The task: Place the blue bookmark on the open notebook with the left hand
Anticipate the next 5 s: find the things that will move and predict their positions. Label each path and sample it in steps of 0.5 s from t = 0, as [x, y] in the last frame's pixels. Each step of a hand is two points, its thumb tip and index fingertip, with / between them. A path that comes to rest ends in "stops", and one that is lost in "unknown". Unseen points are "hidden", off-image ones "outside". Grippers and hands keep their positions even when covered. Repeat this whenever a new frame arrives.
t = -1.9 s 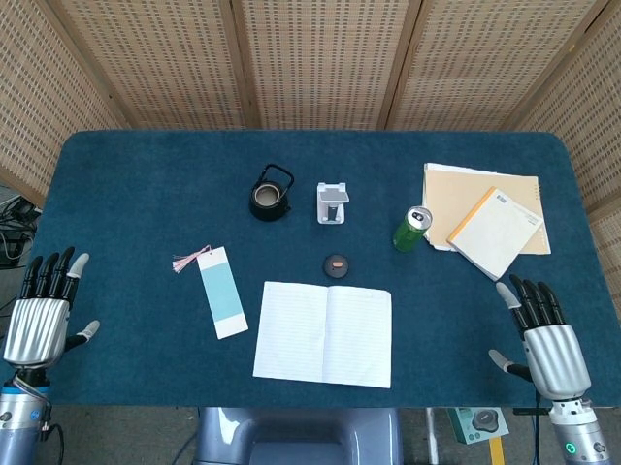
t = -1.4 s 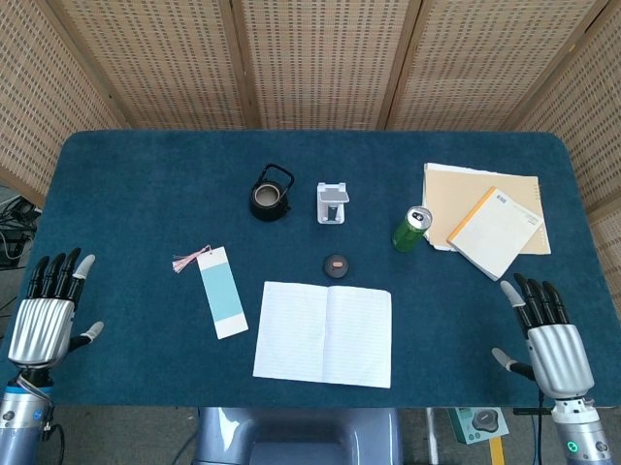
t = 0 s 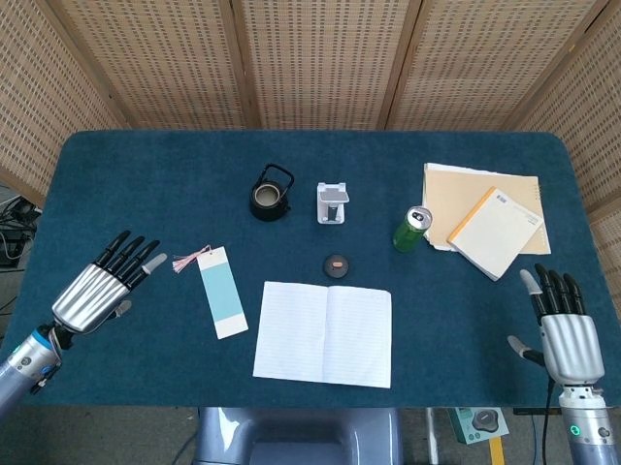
left robot hand: [129, 303]/[165, 256] [158, 307]/[194, 274] [185, 311]/[223, 284] [199, 313]/[233, 289] [210, 311]/[243, 288] [211, 311]/[243, 288] [212, 311]/[244, 290] [215, 310]/[244, 292] stops
right robot hand: [509, 338]/[522, 271] [518, 333]/[533, 267] [522, 331]/[537, 265] stops

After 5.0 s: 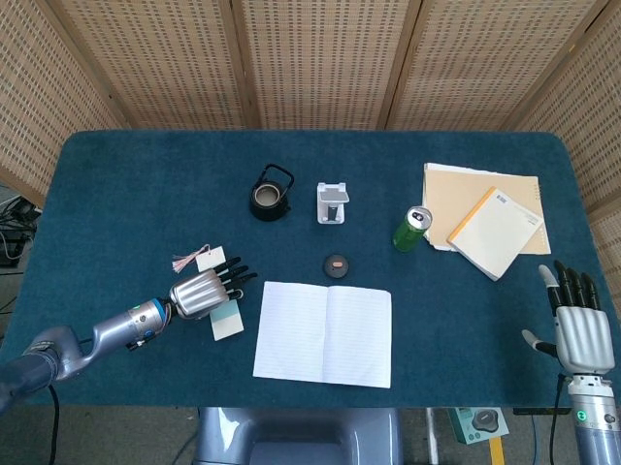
blue bookmark with pink tassel: [218, 293] [231, 291] [272, 300] [291, 315] [296, 325] [300, 329] [305, 329] [309, 329] stops
left robot hand: [214, 310]/[241, 294] [226, 311]/[252, 297] [268, 321]/[294, 313] [288, 335]/[315, 330] [293, 343]/[319, 340] [295, 346]/[322, 344] [296, 344]/[326, 340] [291, 339]/[323, 334] [286, 335]/[307, 329] [288, 333]/[301, 328] [288, 335]/[300, 330]
right robot hand: [524, 331]/[540, 266] [525, 331]/[542, 265] [530, 329]/[550, 264] stops

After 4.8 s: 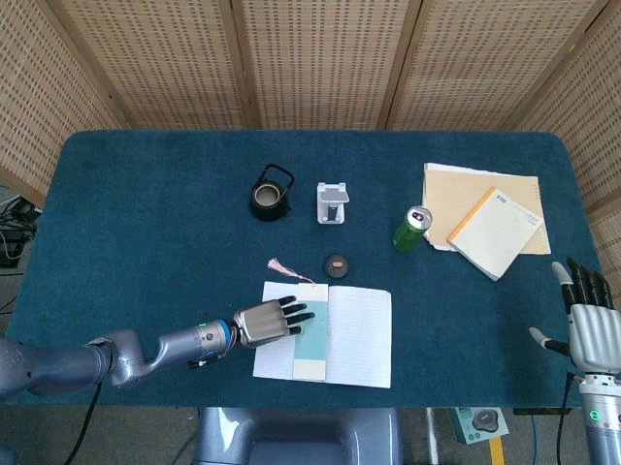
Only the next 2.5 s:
left robot hand: [288, 335]/[301, 330] [287, 335]/[300, 330] [286, 334]/[298, 330] [282, 323]/[305, 313] [240, 302]/[269, 267] [184, 294]/[200, 233]
right robot hand: [531, 329]/[554, 264] [530, 329]/[552, 264] [529, 329]/[551, 264] [529, 329]/[551, 263] [525, 330]/[546, 264] [518, 332]/[539, 265]

